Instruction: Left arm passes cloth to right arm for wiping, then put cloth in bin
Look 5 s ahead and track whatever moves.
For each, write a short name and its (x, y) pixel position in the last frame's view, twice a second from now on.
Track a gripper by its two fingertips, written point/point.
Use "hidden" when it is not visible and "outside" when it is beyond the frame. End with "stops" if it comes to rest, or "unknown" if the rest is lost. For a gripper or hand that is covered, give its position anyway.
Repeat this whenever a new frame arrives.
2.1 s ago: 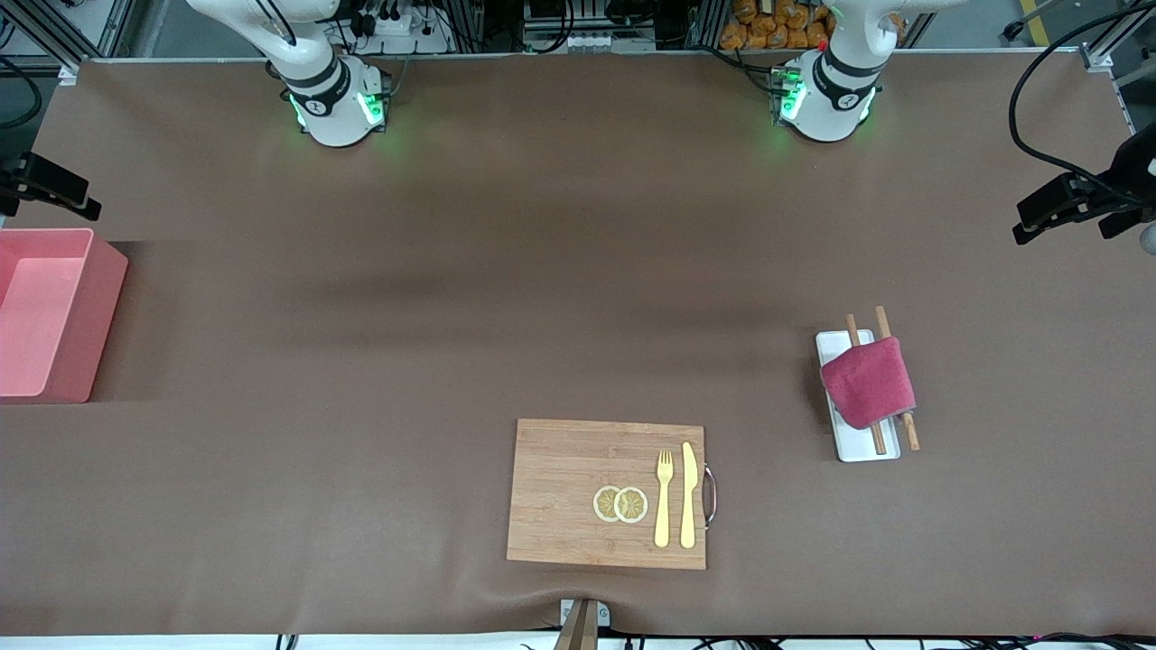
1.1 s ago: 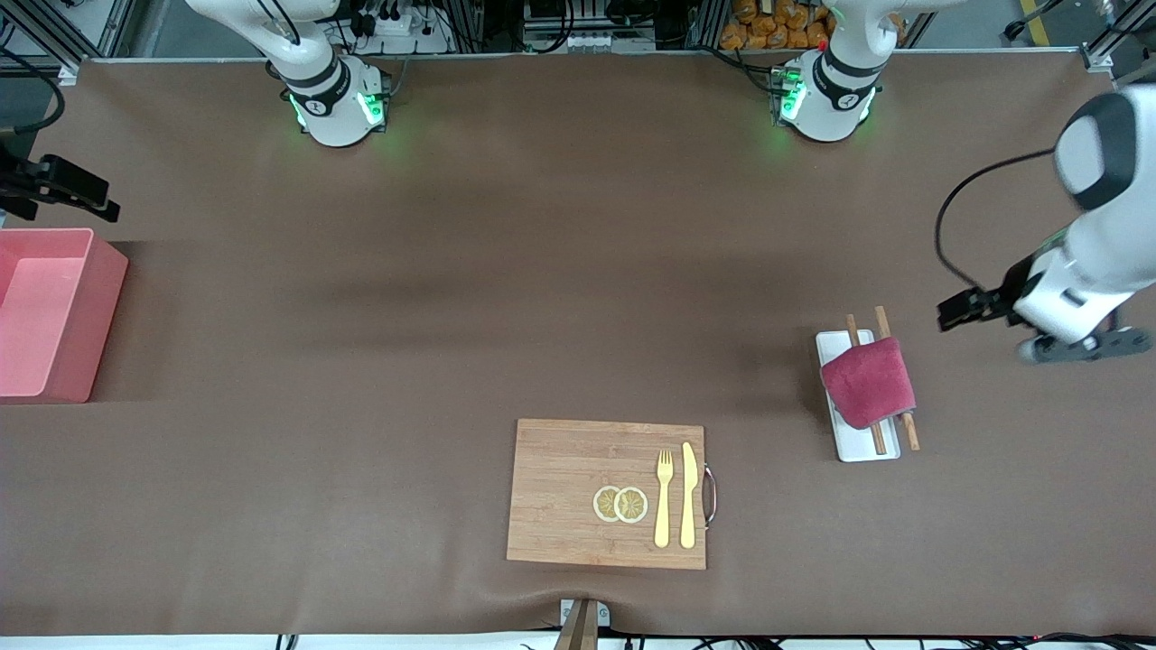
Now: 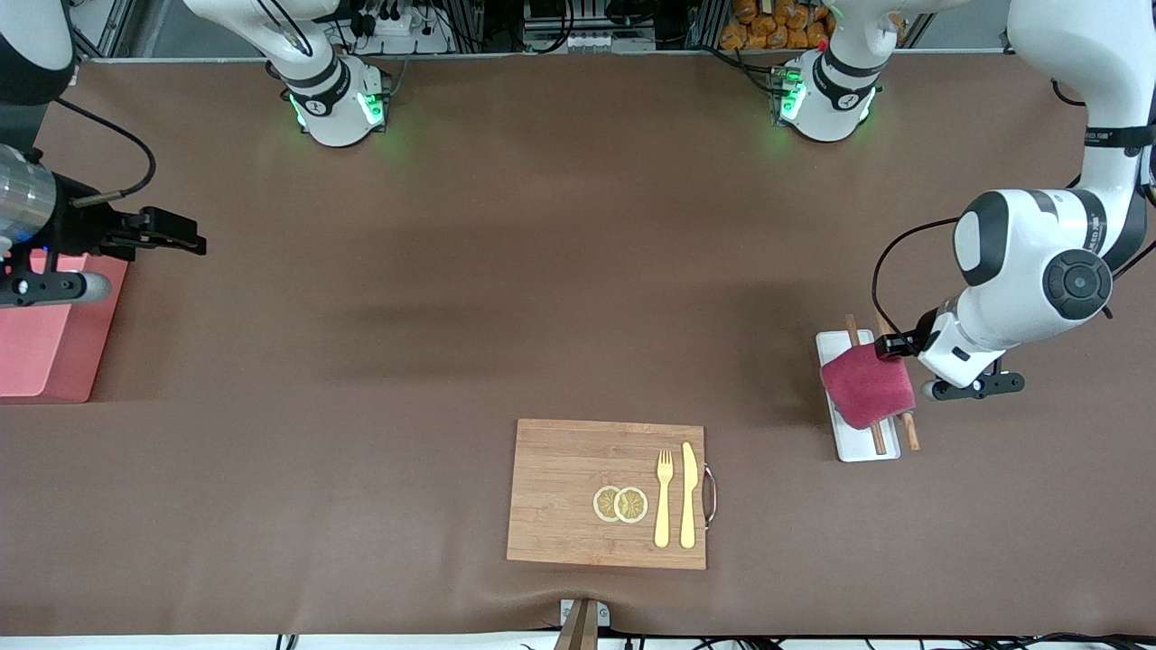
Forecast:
magenta cloth: (869, 381) (869, 381) (869, 381) (871, 383) (852, 383) (779, 377) (708, 371) (649, 368) (590, 364) (549, 360) (544, 358)
robot's left gripper: (878, 357)/(912, 353) (881, 360)/(903, 357) (883, 360)/(898, 358) (892, 360)/(894, 360) (882, 365)/(884, 364) (809, 361)/(811, 361) (692, 342)/(694, 341) (590, 339)/(591, 337) (539, 341)/(540, 339) (530, 342)/(530, 340) (524, 338)/(524, 336)
robot's right gripper: (139, 254)/(204, 247) (217, 287)/(278, 275) (272, 328)/(330, 315) (293, 303)/(346, 302) (331, 283)/(377, 298) (353, 274)/(394, 297) (387, 280)/(416, 318) (437, 315)/(464, 352) (489, 325)/(516, 361) (495, 347)/(521, 383) (513, 357)/(530, 379)

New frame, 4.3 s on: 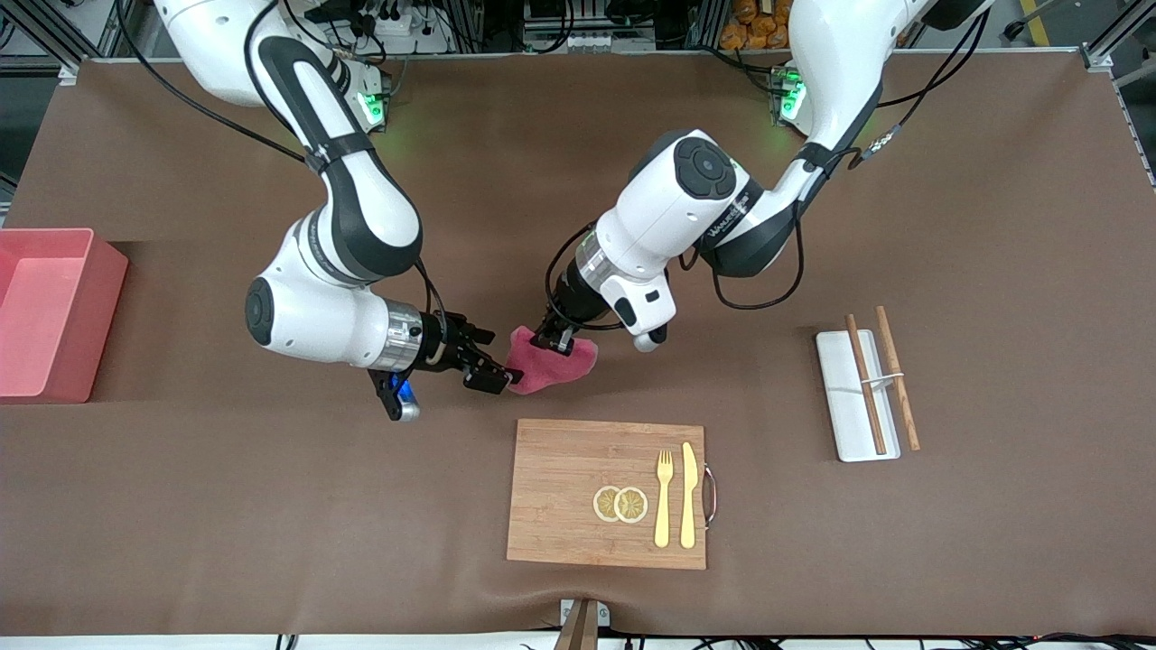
magenta cloth: (551, 361) (546, 359) (541, 356) (532, 354) (510, 355) (488, 355) (420, 362) (276, 357) (142, 334) (151, 331) (295, 349)
robot's left gripper: (534, 344)/(535, 342) (525, 339)/(526, 336) (524, 338)/(524, 336) (530, 357)/(536, 328) (648, 359)/(672, 308) (804, 342)/(848, 300) (921, 302)/(978, 275) (990, 261)/(1057, 244) (1006, 250)/(1076, 236) (1005, 241)/(1077, 230) (1006, 232)/(1079, 221)
robot's right gripper: (492, 339)/(518, 375) (503, 353)/(527, 385) (523, 366)/(526, 370) (523, 368)/(524, 369) (525, 358)/(526, 358) (478, 365)/(479, 365) (385, 378)/(387, 378) (257, 368)/(258, 367) (92, 336)/(93, 335) (128, 336)/(129, 335) (281, 359)/(282, 358)

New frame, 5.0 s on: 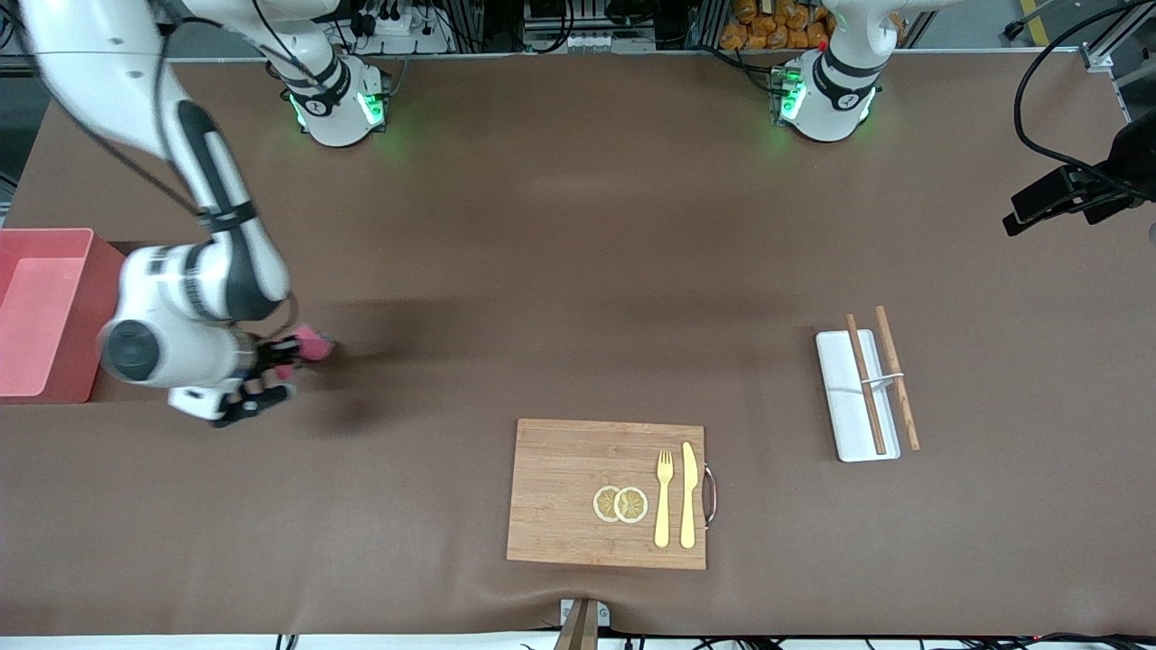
magenta cloth: (302, 350) (418, 341) (302, 310) (180, 280) (34, 259) (1, 297) (14, 320) (25, 338) stops
robot's right gripper: (288, 358)/(289, 358) (412, 344)/(413, 343) (344, 314)/(346, 314) (146, 287)/(147, 287) outside outside outside outside/(68, 305) (44, 267)/(115, 253) (55, 228)/(124, 227) (32, 202)/(103, 202)

